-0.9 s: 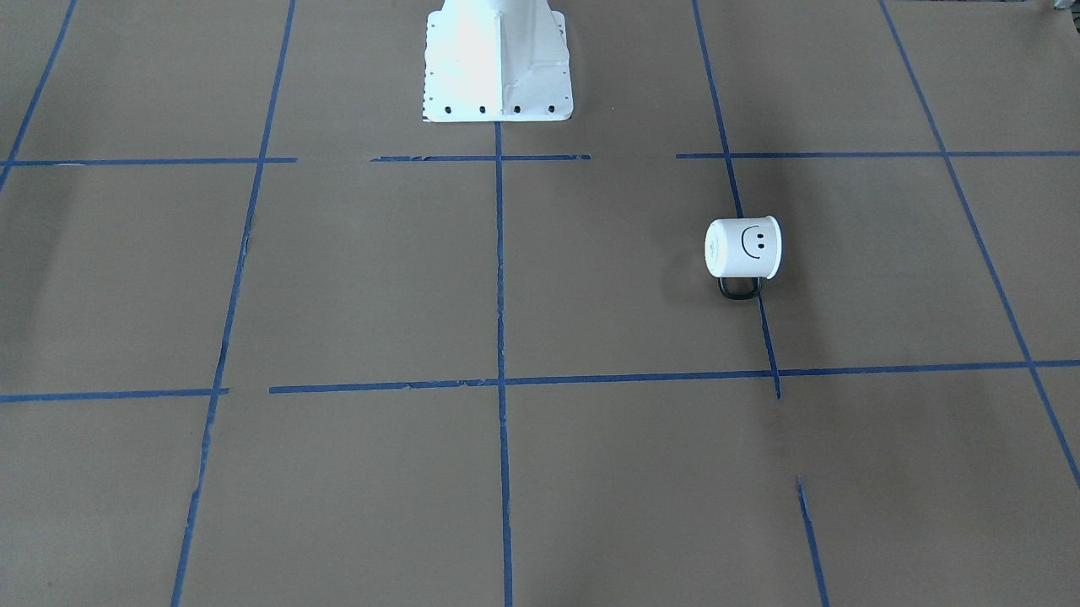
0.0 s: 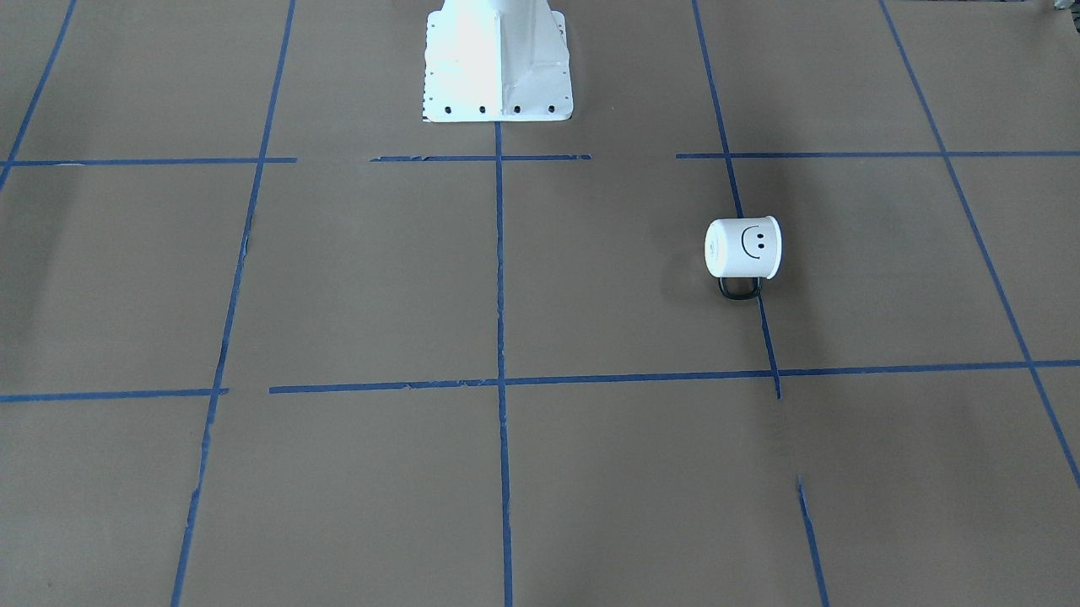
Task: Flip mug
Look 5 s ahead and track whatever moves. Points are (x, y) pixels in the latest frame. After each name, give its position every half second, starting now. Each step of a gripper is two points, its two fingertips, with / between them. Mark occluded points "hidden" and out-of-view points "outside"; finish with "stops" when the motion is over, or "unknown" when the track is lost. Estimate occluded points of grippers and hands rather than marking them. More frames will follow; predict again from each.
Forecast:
white smiley mug with black handle: (742, 251) (742, 251) (742, 251) (742, 251) (742, 251) (741, 251) (730, 248) (718, 246) (694, 242) (658, 243) (606, 253)
robot's left gripper: outside (1058, 261)/(998, 248) (894, 260)/(849, 238) (825, 255)/(791, 222) (796, 263)/(768, 235) (762, 251)/(738, 226) (731, 236)/(713, 215) (711, 227)/(704, 218) (696, 219)/(695, 217) (662, 217)/(660, 216) (588, 243)/(585, 243)

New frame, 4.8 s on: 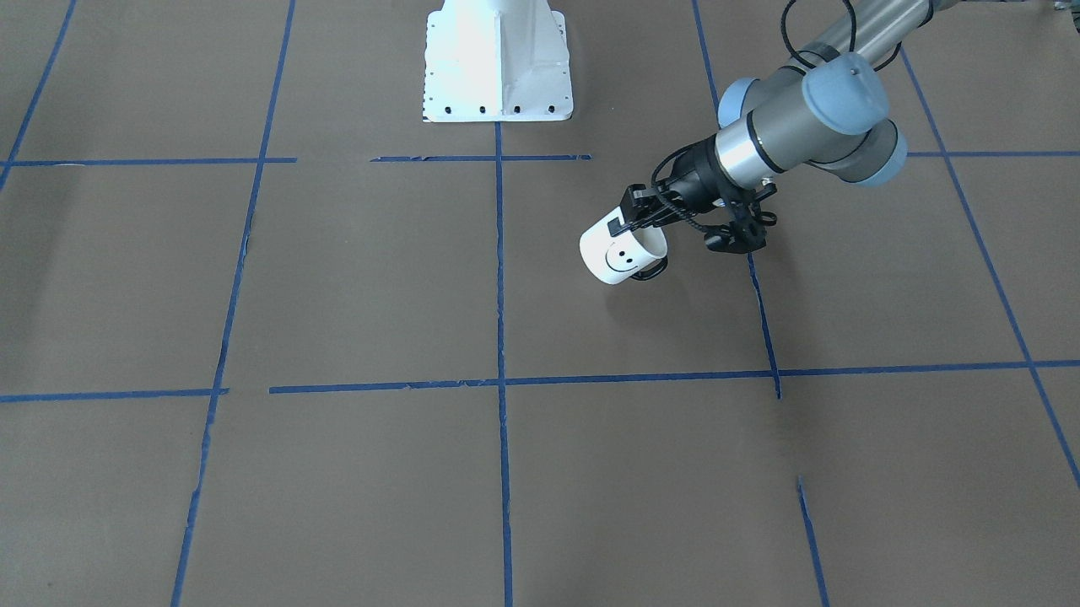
white smiley mug with black handle: (623, 248) (574, 264) (534, 243) (507, 227) stops
robot's left gripper: (615, 232)/(612, 231) (540, 252)/(537, 253) (492, 237)/(488, 239) (483, 223)/(479, 225) (509, 193)/(461, 207) (619, 210)/(556, 213) (861, 269)/(790, 262) outside outside outside outside

